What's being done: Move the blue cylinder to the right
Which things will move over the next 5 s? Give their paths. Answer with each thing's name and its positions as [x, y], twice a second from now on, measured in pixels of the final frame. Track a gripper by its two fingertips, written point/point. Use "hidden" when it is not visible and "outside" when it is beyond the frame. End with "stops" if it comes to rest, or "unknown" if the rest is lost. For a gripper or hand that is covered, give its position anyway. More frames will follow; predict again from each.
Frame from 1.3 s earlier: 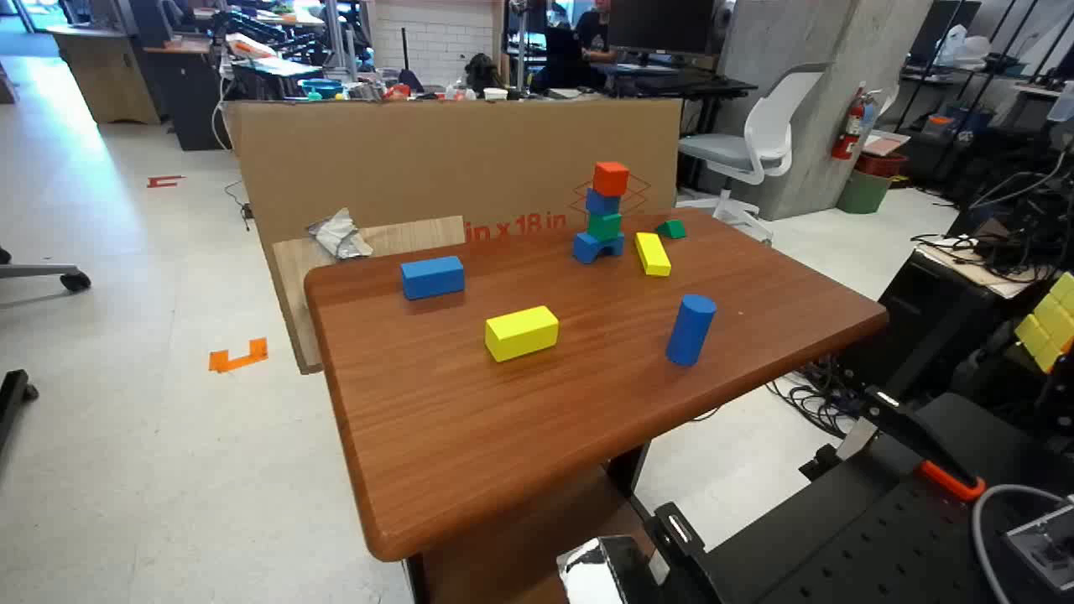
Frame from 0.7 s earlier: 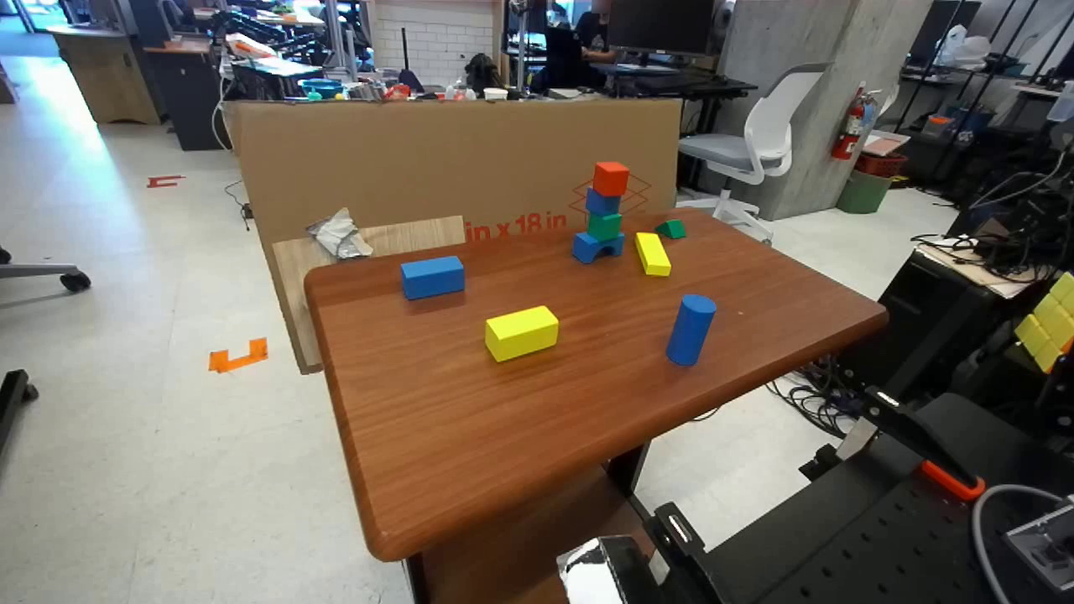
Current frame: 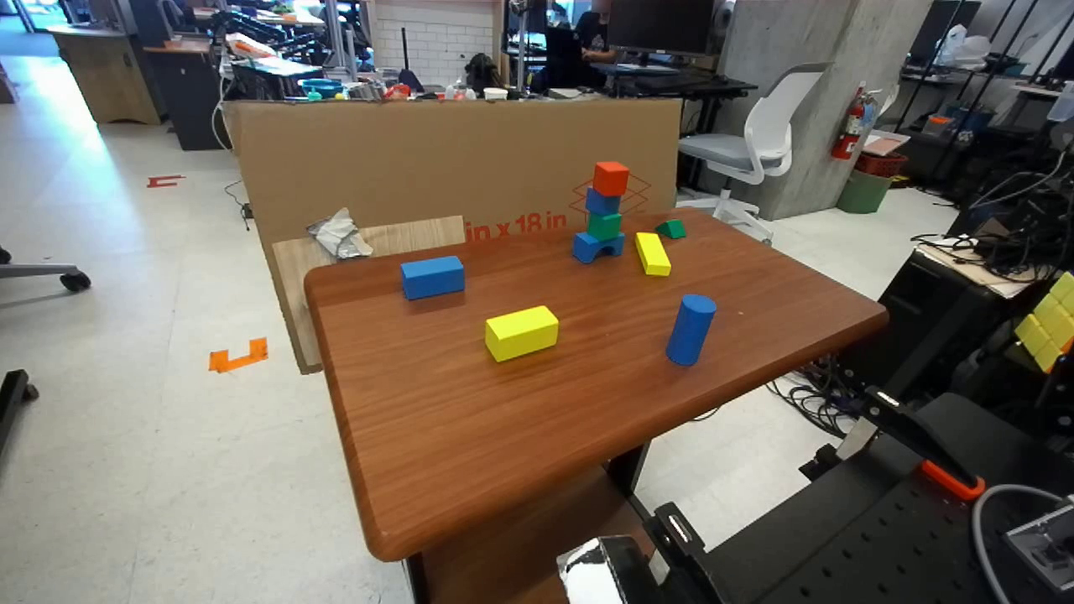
blue cylinder: [690, 331] [690, 331] [690, 331] [690, 331] [690, 331] [690, 331] [690, 331] [690, 331] [693, 325] [711, 294] [735, 260]
robot gripper: outside [898, 141]/[970, 148] [883, 223]/[951, 218] [858, 315]/[920, 292] [822, 344]/[883, 304] [773, 360]/[839, 318] [727, 358]/[798, 317] [678, 351]/[747, 319] [669, 334]/[717, 311] [690, 295]/[722, 278] [715, 262]/[747, 248]

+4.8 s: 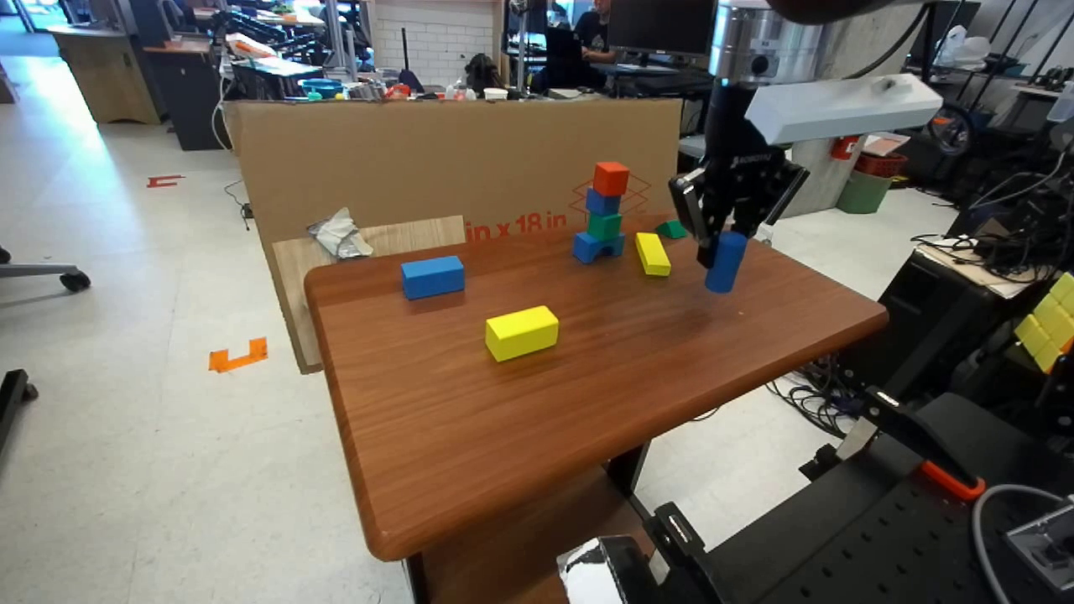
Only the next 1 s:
robot gripper: [706, 263]/[738, 250] [711, 262]/[742, 252] [690, 247]/[740, 241]

